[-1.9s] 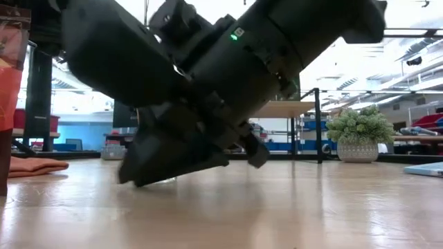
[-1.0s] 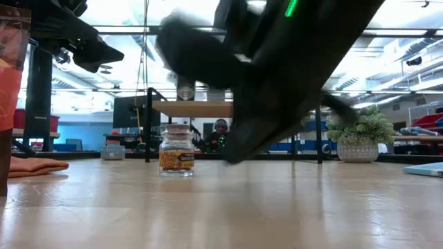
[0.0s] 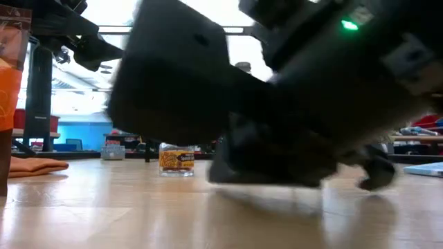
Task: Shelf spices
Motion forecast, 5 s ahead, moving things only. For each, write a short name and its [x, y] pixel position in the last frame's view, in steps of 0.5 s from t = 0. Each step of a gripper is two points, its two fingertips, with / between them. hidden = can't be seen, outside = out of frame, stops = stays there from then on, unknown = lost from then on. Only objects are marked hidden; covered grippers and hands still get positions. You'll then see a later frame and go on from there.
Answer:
small glass saffron jar: [176, 151] [176, 151] [176, 151] hidden [179, 150] [183, 147] [182, 141] [196, 118] [255, 66] [293, 64] [294, 75]
robot's left gripper: [123, 52]/[98, 30] [123, 52]/[98, 30] [124, 52]/[98, 29] [124, 51]/[98, 27] [125, 46]/[100, 21] [125, 46]/[100, 21] [125, 46]/[100, 21] [125, 46]/[100, 21] [125, 46]/[100, 21] [125, 45]/[100, 20] [126, 42]/[101, 15]
robot's right gripper: [214, 172]/[217, 172] [178, 179]/[187, 180] [169, 181]/[185, 180] [164, 180]/[198, 175] [168, 171]/[203, 165] [172, 167]/[200, 163] [170, 158]/[197, 155] [177, 135]/[204, 133] [247, 80]/[267, 76] [289, 69]/[307, 69] [283, 85]/[298, 82]

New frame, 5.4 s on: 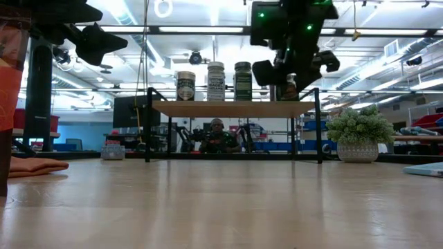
robot's left gripper: [126, 42]/[101, 16] [126, 42]/[101, 16] [126, 42]/[101, 16] [126, 42]/[101, 16] [126, 42]/[101, 16] [126, 42]/[101, 16] [127, 40]/[101, 13] [129, 25]/outside [130, 23]/outside [94, 31]/outside [61, 30]/outside
robot's right gripper: [281, 95]/[296, 92] [274, 101]/[289, 99] [274, 102]/[289, 100] [270, 101]/[291, 98] [262, 91]/[287, 91] [267, 62]/[299, 79] [272, 102]/[305, 118] [222, 172]/[268, 188] [212, 158]/[254, 169] [210, 158]/[250, 165] [209, 156]/[249, 163]

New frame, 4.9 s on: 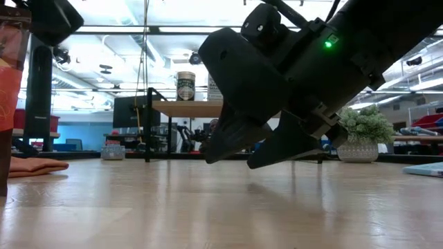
orange taco mix pouch: [10, 98] [10, 98] [10, 98] [10, 98] [10, 98] [15, 99] [101, 71] [159, 54] [181, 61] [181, 74] [179, 77]
robot's left gripper: [68, 28]/outside [24, 55]/outside [20, 67]/outside [33, 18]/outside [9, 55]/outside [1, 54]/outside [105, 42]/[105, 42] [162, 26]/[162, 26] [185, 43]/[185, 43] [183, 55]/[183, 55] [180, 58]/[180, 58]

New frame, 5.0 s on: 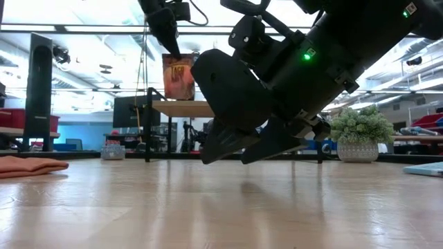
robot's left gripper: [180, 58]/[180, 58] [180, 59]/[180, 59] [181, 65]/[181, 65] [181, 65]/[181, 64] [183, 62]/[184, 61] [177, 49]/[177, 49] outside outside [96, 31]/[88, 22] [105, 40]/[98, 33] [115, 60]/[110, 54]
robot's right gripper: [205, 158]/[242, 159] [205, 157]/[242, 159] [205, 157]/[242, 159] [205, 157]/[242, 159] [205, 158]/[242, 159] [205, 158]/[242, 159] [205, 158]/[241, 159] [201, 158]/[237, 158] [202, 110]/[222, 114] [248, 43]/[243, 71] [263, 52]/[256, 78]

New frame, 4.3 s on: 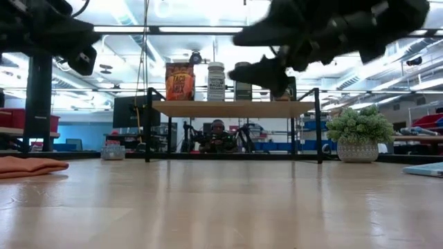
robot's left gripper: [99, 34]/[91, 26] [114, 64]/[110, 58] [115, 61]/[111, 56] [115, 64]/[110, 59] [117, 67]/[113, 62] [117, 67]/[113, 63] [119, 68]/[117, 64] [120, 64]/[117, 60] [120, 60]/[117, 55] stops
robot's right gripper: [230, 42]/[227, 76] [259, 51]/[252, 76] [277, 39]/[260, 69] [324, 64]/[309, 90] [335, 79]/[325, 97] [359, 77]/[344, 96] [374, 95]/[357, 107] [365, 78]/[349, 93] stops

